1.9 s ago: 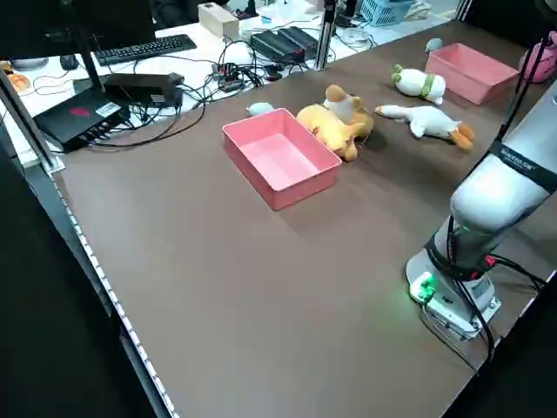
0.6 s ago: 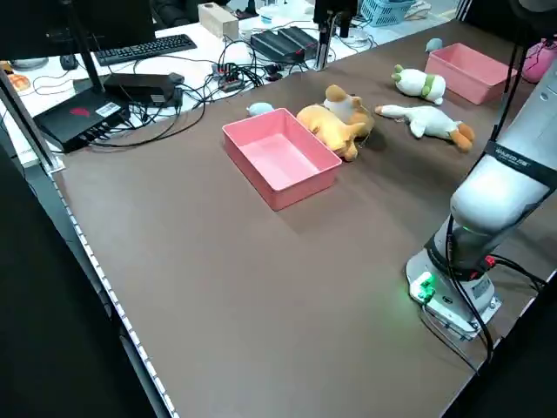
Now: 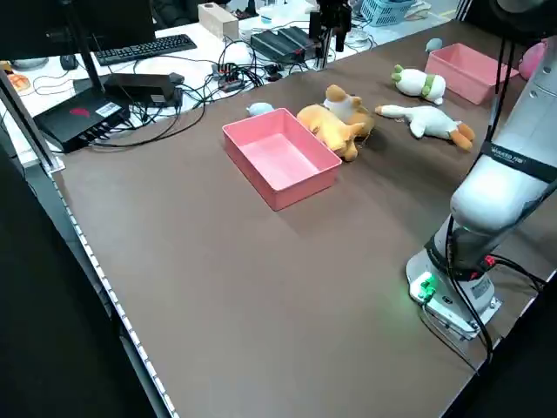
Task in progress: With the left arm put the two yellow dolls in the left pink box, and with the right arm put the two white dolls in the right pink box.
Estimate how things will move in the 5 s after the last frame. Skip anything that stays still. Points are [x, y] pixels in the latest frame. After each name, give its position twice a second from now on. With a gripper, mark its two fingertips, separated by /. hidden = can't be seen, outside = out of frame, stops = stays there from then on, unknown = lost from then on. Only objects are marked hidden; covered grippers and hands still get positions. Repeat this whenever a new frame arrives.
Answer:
yellow plush doll with white belly: [350, 111] [350, 111] [350, 111] [350, 111] [351, 111] [351, 112] [351, 112] [352, 112] [352, 112] [348, 109] [336, 101]
robot's left gripper: [338, 53]/[320, 59] [330, 69]/[312, 76] [328, 88]/[309, 94] [333, 105]/[314, 112] [333, 109]/[314, 116] [333, 96]/[314, 102] [342, 80]/[328, 92] [347, 95]/[334, 107] [346, 102]/[340, 107] [340, 99]/[338, 100] [345, 80]/[343, 81]
robot's right gripper: outside outside [464, 6]/[461, 12] [435, 44]/[439, 53] [422, 69]/[427, 78] [419, 76]/[423, 85] [419, 80]/[420, 82] [426, 62]/[427, 64] [453, 36]/[454, 37] [480, 41]/[481, 41] [480, 53]/[481, 54]

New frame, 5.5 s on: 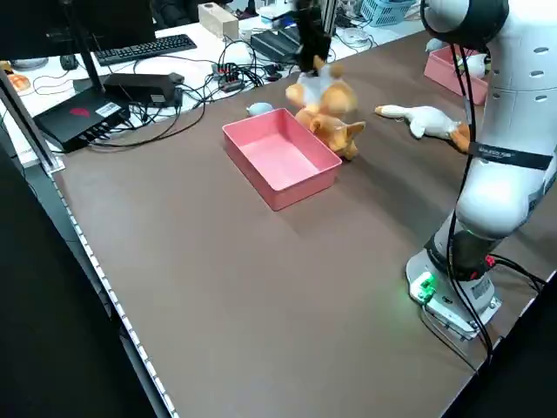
yellow plush doll with white belly: [323, 92] [297, 115] [279, 134] [275, 149] [273, 158] stops
robot's left gripper: [321, 77]/[319, 78] [292, 97]/[290, 98] [280, 119]/[277, 120] [273, 138]/[270, 139] [280, 138]/[264, 141] [283, 108]/[256, 111] [306, 82]/[282, 86] [322, 85]/[303, 89] [331, 95]/[312, 99] [332, 104]/[313, 108] [328, 112]/[309, 116]
robot's right gripper: [481, 63]/[484, 64] [482, 54]/[496, 59] [481, 40]/[495, 45] [471, 57]/[478, 66] [449, 100]/[447, 110] [437, 114]/[434, 124] [433, 109]/[429, 118] [429, 110]/[428, 113] [439, 71]/[438, 72] [452, 36]/[451, 38] [474, 28]/[474, 29]

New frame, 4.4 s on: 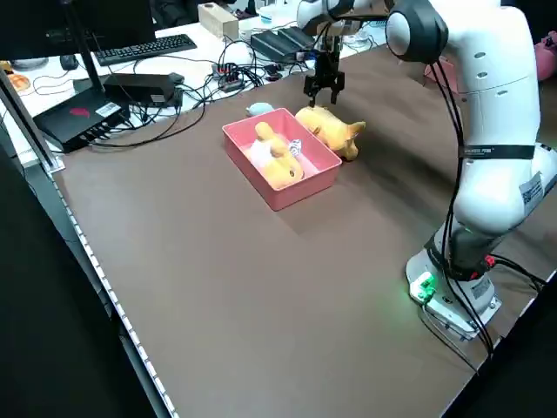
yellow plush doll with pointed ears: [330, 131] [330, 131] [330, 131] [329, 131] [324, 130] [313, 125] [301, 120] [301, 129] [302, 135] stops
robot's left gripper: [332, 103]/[312, 106] [330, 110]/[310, 114] [327, 117]/[308, 120] [324, 121]/[312, 124] [319, 119]/[315, 119] [321, 104]/[316, 104] [294, 105]/[289, 105] [288, 123]/[285, 123] [297, 123]/[293, 123] [304, 114]/[283, 112] [302, 69]/[280, 69]
robot's right gripper: [449, 40]/[449, 41] [470, 28]/[470, 29] [479, 34]/[478, 35] [471, 52]/[471, 53] [464, 53]/[463, 59] [482, 8]/[481, 17] outside outside outside stops

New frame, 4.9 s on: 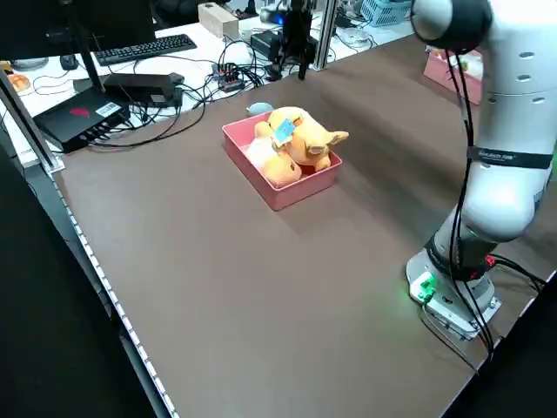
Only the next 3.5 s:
robot's left gripper: [300, 80]/[278, 79] [310, 53]/[289, 56] [324, 37]/[302, 38] [333, 25]/[311, 27] [338, 20]/[317, 25] [342, 16]/[320, 24] [351, 21]/[329, 30] [352, 21]/[330, 30]

